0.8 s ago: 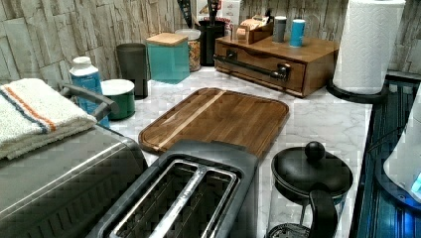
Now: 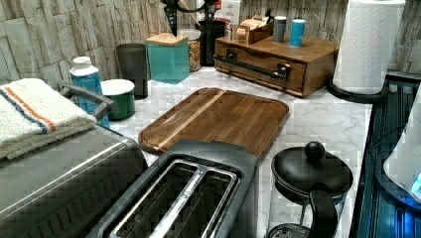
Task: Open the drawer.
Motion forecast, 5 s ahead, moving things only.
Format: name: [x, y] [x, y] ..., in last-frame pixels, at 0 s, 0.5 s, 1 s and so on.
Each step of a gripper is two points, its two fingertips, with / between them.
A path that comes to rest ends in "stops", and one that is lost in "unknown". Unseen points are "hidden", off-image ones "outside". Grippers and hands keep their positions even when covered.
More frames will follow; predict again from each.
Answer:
robot gripper: [175, 36]/[207, 29] [192, 43]/[218, 35] [213, 48]/[236, 39] [226, 52]/[249, 44] [227, 58]/[250, 49] [225, 63]/[246, 54] [224, 65]/[246, 56] [223, 66]/[245, 58] [228, 76]/[248, 65] [232, 82]/[252, 70] [231, 84]/[253, 72]

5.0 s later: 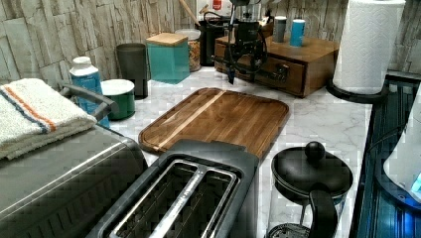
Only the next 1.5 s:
wooden drawer with black handle: [262, 67] [253, 72] [241, 78] [238, 80]
robot gripper: [231, 84]/[253, 72] [212, 92]/[237, 79] [189, 102]/[217, 87] [185, 103]/[213, 89]

